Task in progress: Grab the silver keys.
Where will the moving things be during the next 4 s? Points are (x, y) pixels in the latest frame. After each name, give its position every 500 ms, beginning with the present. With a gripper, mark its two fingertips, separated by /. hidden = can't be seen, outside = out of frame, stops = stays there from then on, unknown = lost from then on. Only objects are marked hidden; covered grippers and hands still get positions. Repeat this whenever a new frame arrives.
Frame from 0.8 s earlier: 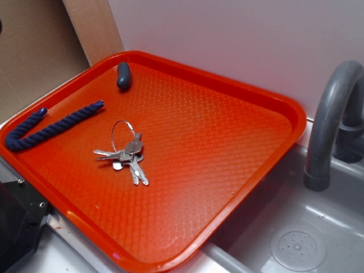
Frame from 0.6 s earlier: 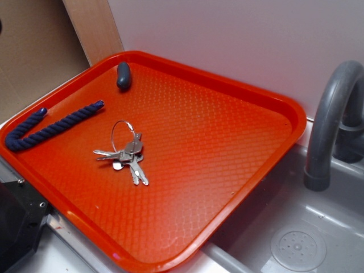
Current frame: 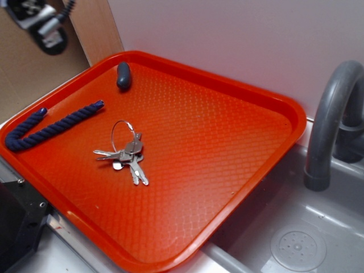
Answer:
silver keys on a wire ring: (125, 154) (125, 154) (125, 154) (125, 154) (125, 154) (125, 154) (135, 154) (132, 148) (107, 115)
robot's right gripper: (38, 27)/(58, 44) (121, 47)/(122, 76) (141, 61)/(116, 91) (148, 97)/(115, 119) (140, 118)/(106, 137) (143, 138)/(111, 159) (151, 141)/(134, 154) (148, 140)/(139, 146) (130, 109)/(122, 115)

